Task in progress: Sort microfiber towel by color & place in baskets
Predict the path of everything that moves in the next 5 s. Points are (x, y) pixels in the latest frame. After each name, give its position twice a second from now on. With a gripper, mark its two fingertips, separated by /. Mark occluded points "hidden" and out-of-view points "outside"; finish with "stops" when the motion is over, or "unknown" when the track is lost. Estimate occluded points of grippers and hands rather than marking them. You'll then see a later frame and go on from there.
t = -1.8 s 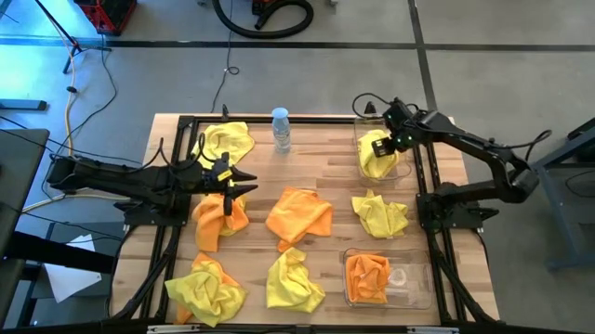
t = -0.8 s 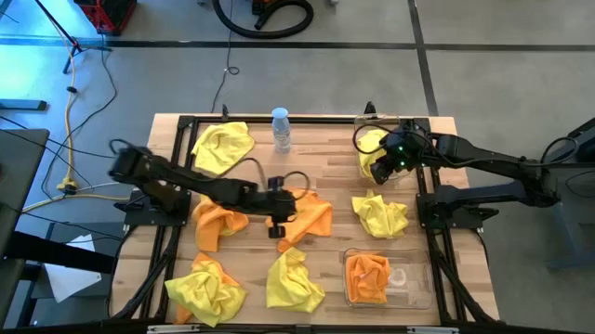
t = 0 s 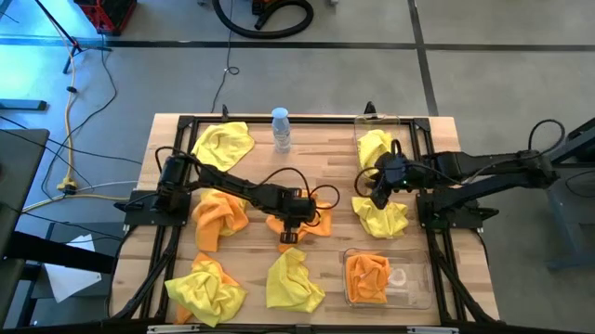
orange microfiber towel: (299, 217) (329, 228) (371, 251) (377, 261) (376, 268) (365, 273) (362, 275) (362, 276) (362, 276) (362, 276) (367, 276)
robot's left gripper: (298, 221)/(298, 221) (333, 223)/(333, 223) (365, 232)/(365, 232) (379, 247)/(379, 247) (377, 253)/(377, 253) (379, 265)/(379, 265) (367, 263)/(365, 268) (334, 232)/(332, 240) (271, 192)/(272, 195) (250, 178)/(250, 180) (249, 180)/(249, 182)
robot's right gripper: (366, 184)/(370, 178) (366, 180)/(371, 174) (366, 179)/(371, 173) (366, 178)/(371, 172) (367, 179)/(372, 173) (368, 186)/(372, 181) (369, 191)/(373, 185) (375, 194)/(378, 190) (372, 234)/(372, 233) (367, 267)/(367, 267) (400, 277)/(400, 277)

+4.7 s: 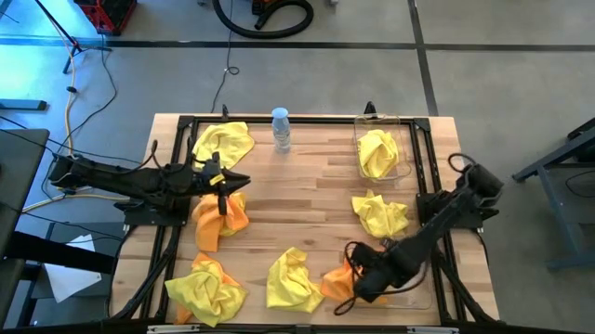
orange microfiber towel: (362, 276) (371, 276) (374, 276) (378, 275) stops
robot's left gripper: (250, 178)/(250, 180) (249, 180)/(249, 182) (249, 179)/(249, 181) (249, 179)/(249, 181) (249, 179)/(249, 181) (249, 180)/(249, 182) (250, 188)/(250, 190) (263, 194)/(263, 197) (274, 209)/(274, 212) (269, 210)/(269, 212) (267, 220)/(267, 222)
robot's right gripper: (369, 272)/(369, 272) (421, 281)/(421, 281) (381, 271)/(381, 271) (372, 273)/(372, 273) (389, 271)/(389, 271) (376, 263)/(376, 263) (363, 253)/(363, 253) (370, 214)/(370, 214) (379, 210)/(384, 205) (381, 217)/(389, 210) (381, 215)/(382, 215)

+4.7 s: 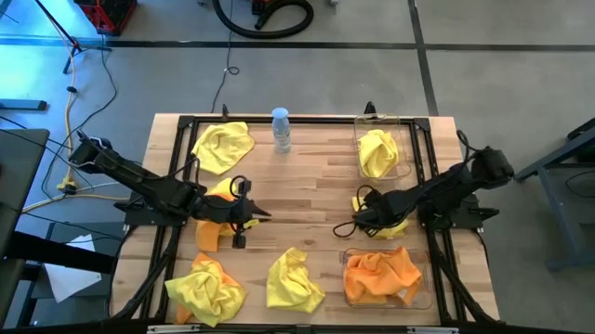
yellow microfiber towel: (380, 217) (371, 211) (361, 173) (366, 159) (375, 153) stops
robot's left gripper: (271, 217)/(270, 219) (265, 218)/(265, 221) (264, 210)/(264, 212) (263, 209)/(263, 211) (264, 206)/(263, 208) (264, 205)/(264, 207) (264, 205)/(264, 207) (263, 205)/(263, 207) (265, 203)/(265, 205) (243, 199)/(244, 202) (219, 208)/(220, 210)
robot's right gripper: (380, 220)/(388, 213) (377, 209)/(378, 209) (370, 173)/(370, 173) (397, 133)/(397, 133) (387, 137)/(387, 137) (373, 137)/(373, 137) (369, 144)/(372, 143) (375, 137)/(382, 135) (376, 165)/(382, 161) (352, 202)/(355, 197) (347, 216)/(350, 210)

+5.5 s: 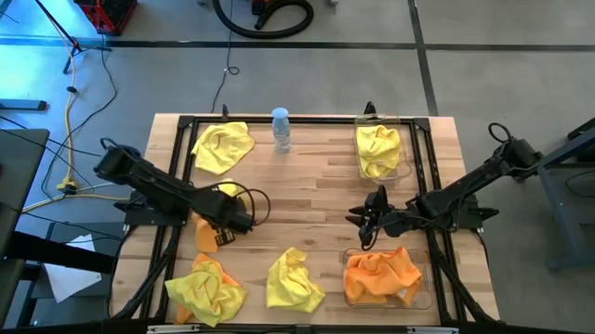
orange microfiber towel: (218, 219) (216, 221) (214, 222) (232, 217) (263, 208) (294, 199) (297, 200) (328, 217) (359, 234) (374, 254) (377, 272)
robot's left gripper: (219, 217)/(219, 217) (249, 213)/(249, 213) (235, 208)/(236, 211) (213, 211)/(219, 222) (222, 204)/(222, 204) (283, 190)/(283, 190) (302, 193)/(302, 193) (301, 189)/(302, 194) (284, 191)/(284, 197) (265, 190)/(266, 196) (263, 189)/(264, 195)
robot's right gripper: (346, 218)/(349, 212) (342, 204)/(346, 198) (334, 212)/(337, 206) (333, 217)/(336, 210) (331, 211)/(334, 204) (309, 210)/(311, 197) (289, 209)/(292, 193) (301, 205)/(302, 203) (348, 230)/(348, 230) (388, 253)/(388, 253) (370, 274)/(371, 274)

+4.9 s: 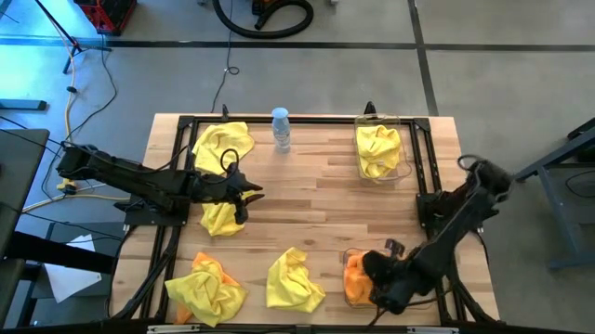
robot's right gripper: (371, 273)/(371, 272) (371, 282)/(374, 276) (375, 283)/(382, 274) (376, 279)/(382, 271) (375, 280)/(382, 271) (380, 288)/(389, 277) (376, 282)/(384, 270) (382, 282)/(395, 266) (383, 274)/(397, 259) (371, 278)/(387, 266) (370, 278)/(388, 269)

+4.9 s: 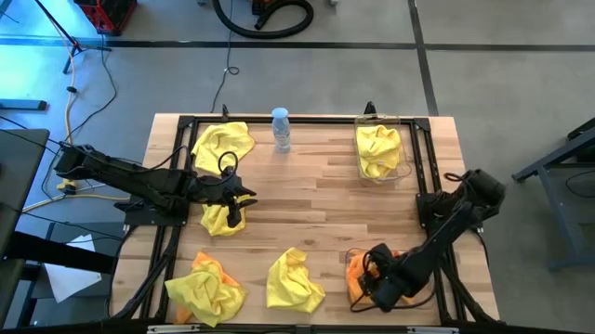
yellow microfiber towel: (292, 283) (292, 283) (292, 283) (292, 283) (293, 284) (296, 280) (313, 249) (342, 192) (358, 178) (374, 164) (380, 159)
robot's right gripper: (370, 279)/(387, 270) (377, 270)/(395, 258) (353, 255)/(368, 239) (321, 256)/(325, 234) (296, 276)/(289, 256) (293, 275)/(288, 259) (316, 232)/(316, 231) (366, 171)/(366, 171) (406, 138)/(406, 138) (399, 153)/(399, 153) (391, 163)/(391, 163)

